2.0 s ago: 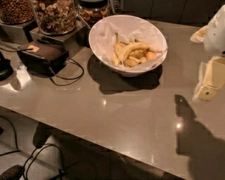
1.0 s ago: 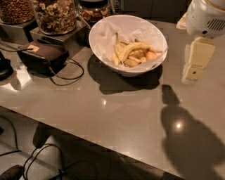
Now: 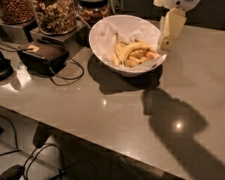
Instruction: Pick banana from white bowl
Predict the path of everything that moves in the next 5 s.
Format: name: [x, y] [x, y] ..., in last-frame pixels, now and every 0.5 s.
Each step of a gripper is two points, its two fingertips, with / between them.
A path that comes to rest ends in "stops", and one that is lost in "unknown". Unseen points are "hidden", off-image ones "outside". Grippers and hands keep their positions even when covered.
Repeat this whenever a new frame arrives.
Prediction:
cream robot gripper: [162, 54]/[157, 51] [161, 54]/[157, 51] [156, 49]/[152, 46] [151, 45]/[148, 43] [146, 46]/[143, 43] [145, 41]/[143, 38] [144, 40]/[142, 37] [141, 46]/[139, 41] [141, 51]/[138, 44] [141, 54]/[139, 46] [141, 56]/[139, 46]

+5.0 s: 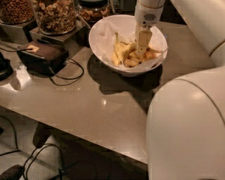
cream robot gripper: [141, 56]/[139, 46] [139, 54]/[137, 45] [138, 53]/[136, 45] [137, 53]/[136, 44] [138, 54]/[136, 44] [138, 55]/[136, 45] [138, 55]/[136, 45] [138, 53]/[136, 46] [139, 52]/[136, 46] [139, 51]/[136, 45] [141, 50]/[137, 44]

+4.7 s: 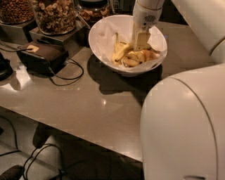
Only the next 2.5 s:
yellow banana with long stem: [134, 49] [137, 47] [140, 46] [141, 46] [146, 49] [154, 56]
cream robot gripper: [139, 51]/[136, 45] [141, 49]/[138, 44] [144, 48]/[140, 42] [145, 47]/[140, 42] [150, 50]/[145, 45] [159, 60]/[154, 53]

